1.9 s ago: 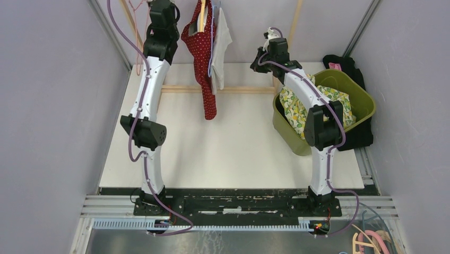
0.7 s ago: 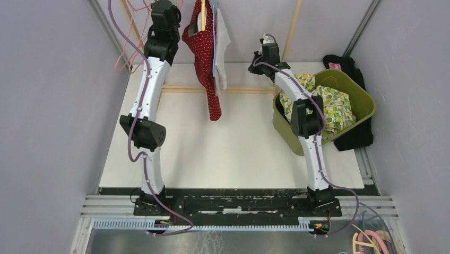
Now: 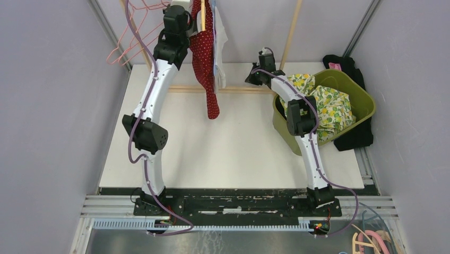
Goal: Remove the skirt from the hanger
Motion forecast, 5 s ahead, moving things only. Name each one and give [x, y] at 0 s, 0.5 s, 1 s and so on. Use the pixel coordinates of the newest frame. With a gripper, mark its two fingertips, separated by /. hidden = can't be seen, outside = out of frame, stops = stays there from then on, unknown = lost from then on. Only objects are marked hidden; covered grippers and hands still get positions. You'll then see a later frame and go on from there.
white cloth on blue hanger: [220, 45] [219, 48] [218, 51] [218, 53] [217, 54] [217, 52] [216, 54] [217, 53] [219, 51] [223, 51] [226, 51]
robot's left gripper: [172, 20]/[172, 20] [166, 20]/[166, 20] [165, 25]/[165, 25] [160, 21]/[160, 21] [161, 13]/[161, 13] [164, 21]/[164, 21] [169, 21]/[169, 21] [171, 14]/[171, 14] [176, 12]/[176, 12] [170, 6]/[170, 6] [173, 5]/[173, 5]
robot's right gripper: [245, 82]/[245, 82] [245, 88]/[245, 88] [245, 92]/[245, 92] [245, 93]/[245, 93] [244, 82]/[244, 82] [247, 63]/[247, 63] [246, 62]/[246, 62] [246, 61]/[246, 61] [248, 60]/[248, 60] [250, 58]/[250, 58] [251, 56]/[251, 56]

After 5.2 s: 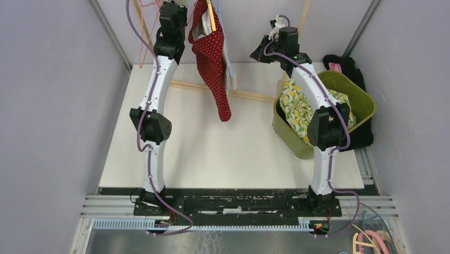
red polka-dot skirt: [210, 52] [207, 52] [203, 52] [203, 53] [203, 54] [206, 52] [203, 56] [204, 48] [202, 47] stops
yellow hanger: [211, 14] [210, 14] [206, 14] [206, 14] [205, 13] [207, 13] [207, 11] [206, 10] [202, 10] stops
robot's left gripper: [176, 8]/[176, 8] [172, 13]/[182, 15] [158, 4]/[177, 7] [151, 11]/[172, 15] [168, 11]/[186, 16] [190, 15]/[205, 18] [198, 18]/[211, 21] [203, 21]/[211, 22] [203, 18]/[204, 18] [202, 16]/[203, 16] [200, 14]/[201, 14]

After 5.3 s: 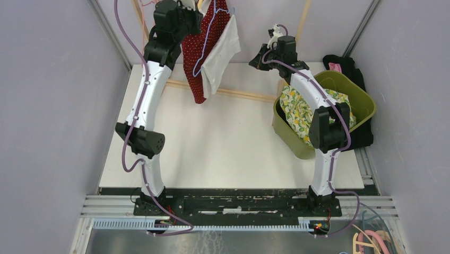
red polka-dot skirt: [203, 44] [203, 41] [204, 39] [205, 37] [192, 41] [189, 66] [188, 82] [187, 98] [186, 114] [185, 127] [184, 128]
yellow hanger: [198, 8] [195, 9] [192, 9] [189, 10] [182, 15] [185, 33] [184, 48] [182, 62] [181, 77] [180, 90] [181, 91]
white cloth on blue hanger: [219, 54] [220, 53] [220, 52] [220, 51] [219, 54] [219, 55] [218, 53] [216, 51] [214, 49] [212, 48] [217, 46]
robot's left gripper: [198, 14]/[200, 14] [199, 12]/[201, 12] [197, 8]/[198, 8] [190, 9]/[192, 10] [182, 16]/[184, 16] [185, 42]/[186, 43] [172, 60]/[174, 61] [167, 79]/[169, 80] [173, 94]/[174, 95] [178, 101]/[179, 102] [178, 101]/[179, 102]
robot's right gripper: [250, 63]/[250, 63] [250, 65]/[250, 65] [251, 65]/[251, 65] [251, 65]/[251, 65] [251, 68]/[251, 68] [251, 69]/[251, 69] [252, 62]/[252, 62] [232, 78]/[233, 77] [225, 91]/[226, 90] [208, 83]/[210, 82] [202, 85]/[204, 84]

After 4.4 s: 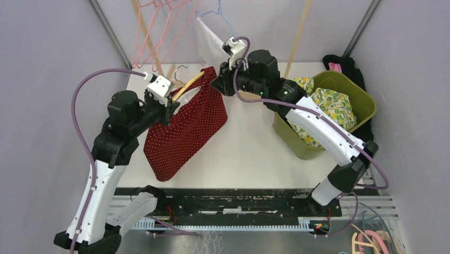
robot's left gripper: [178, 101]/[179, 102] [178, 102]/[179, 102] [179, 102]/[180, 102] [178, 102]/[179, 102] [177, 105]/[178, 106] [175, 110]/[176, 110] [175, 100]/[177, 101] stops
robot's right gripper: [210, 84]/[212, 83] [203, 87]/[205, 86] [199, 79]/[202, 77] [202, 79]/[205, 78] [208, 74]/[208, 74] [222, 61]/[225, 60] [198, 87]/[206, 83] [195, 85]/[204, 81] [194, 80]/[203, 77] [196, 78]/[196, 78] [207, 66]/[207, 66]

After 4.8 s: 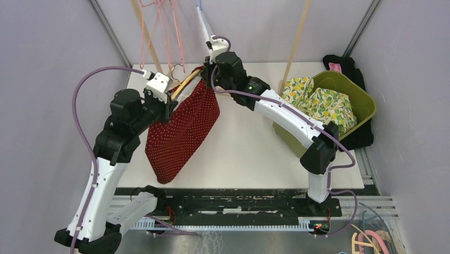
red polka-dot skirt: [181, 127] [187, 121] [180, 121] [180, 120] [186, 122] [187, 123] [189, 133] [204, 133] [257, 90] [300, 82] [341, 80]
yellow hanger: [180, 86] [183, 84] [179, 81] [180, 79] [184, 80] [179, 72] [182, 58] [180, 48] [176, 49] [179, 56] [182, 63]
robot's left gripper: [175, 100]/[177, 101] [178, 99]/[179, 100] [171, 98]/[172, 99] [171, 95]/[172, 96] [173, 102]/[174, 103] [163, 109]/[164, 110] [171, 87]/[173, 87] [177, 66]/[179, 67] [171, 70]/[173, 70] [172, 77]/[173, 77] [175, 81]/[177, 82]
robot's right gripper: [203, 73]/[203, 73] [212, 58]/[212, 58] [208, 64]/[208, 64] [211, 58]/[211, 58] [217, 60]/[217, 60] [215, 60]/[215, 60] [217, 79]/[217, 79] [210, 90]/[210, 90] [266, 32]/[266, 32] outside outside

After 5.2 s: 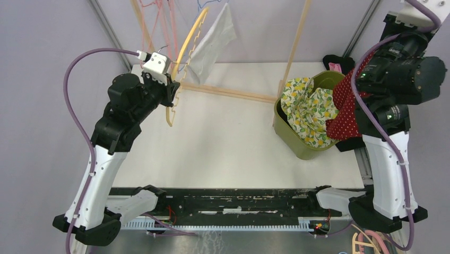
red polka-dot skirt: [355, 98] [321, 116] stops
yellow hanger: [183, 65] [183, 67] [183, 66] [185, 61] [186, 57] [182, 52] [160, 54] [162, 60] [172, 54] [182, 51] [188, 38]
white cloth on blue hanger: [210, 45] [204, 55] [208, 49] [206, 52] [208, 49] [208, 47] [205, 52] [208, 49] [205, 53] [209, 50] [209, 56]
robot's left gripper: [177, 82]/[178, 82] [178, 83]/[179, 83] [178, 81]/[179, 81] [179, 78]/[180, 79] [172, 80]/[174, 81] [177, 74]/[179, 75] [159, 78]/[161, 79] [157, 76]/[159, 77] [168, 67]/[170, 67] [183, 58]/[185, 59] [191, 36]/[193, 36]
robot's right gripper: [424, 4]/[424, 4] [337, 39]/[337, 39] [318, 103]/[318, 103] [314, 76]/[327, 81] [317, 64]/[333, 72] [324, 72]/[336, 78] [306, 69]/[307, 69] [299, 66]/[301, 67] [298, 63]/[300, 64] [298, 57]/[300, 58] [298, 52]/[300, 53]

